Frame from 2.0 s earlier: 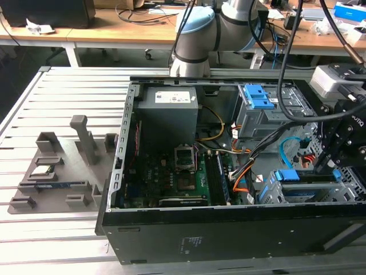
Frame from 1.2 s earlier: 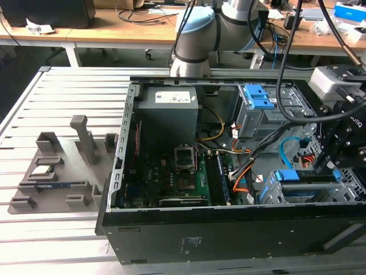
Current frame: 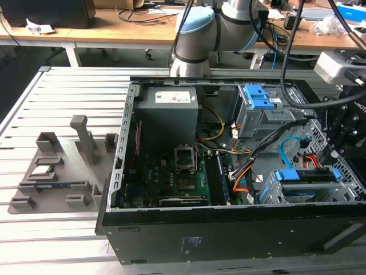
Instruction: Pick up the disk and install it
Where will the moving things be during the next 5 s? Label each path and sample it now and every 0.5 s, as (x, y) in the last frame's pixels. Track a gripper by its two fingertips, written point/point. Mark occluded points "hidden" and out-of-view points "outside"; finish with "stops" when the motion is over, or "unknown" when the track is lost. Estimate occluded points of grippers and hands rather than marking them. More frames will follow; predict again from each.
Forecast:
gripper: (324, 158)/(325, 159) (330, 151)/(330, 151) (335, 145)/(335, 145) (335, 144)/(335, 145) (335, 144)/(335, 145) (333, 142)/(337, 148) (329, 137)/(338, 148) (321, 130)/(329, 140) (312, 130)/(320, 140) (304, 134)/(311, 144) (300, 138)/(307, 148)

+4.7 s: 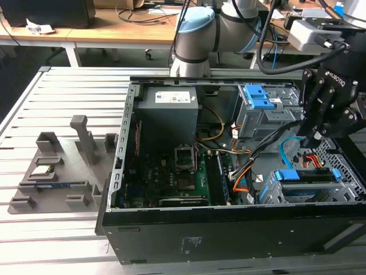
blue SATA cable: (292, 149) (292, 149) (291, 149) (290, 150) (292, 153) (293, 155) (294, 156) stops
gripper: (302, 135)/(309, 146) (299, 139)/(307, 149) (301, 141)/(305, 147) (303, 144)/(304, 146) (307, 153)/(309, 156) (307, 158)/(309, 160) (306, 162)/(308, 164) (308, 163)/(310, 166) (310, 164)/(312, 166) stops

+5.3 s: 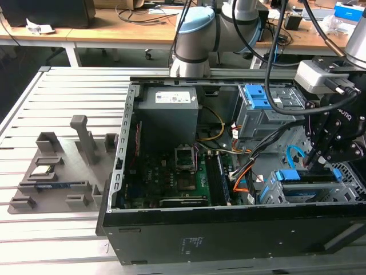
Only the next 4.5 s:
gripper: (311, 163)/(313, 165) (310, 165)/(312, 167) (309, 166)/(311, 168) (308, 167)/(310, 170) (308, 168)/(310, 170) (309, 164)/(313, 170) (315, 153)/(317, 155) (322, 140)/(322, 140) (324, 137)/(324, 137) (324, 137)/(325, 137)

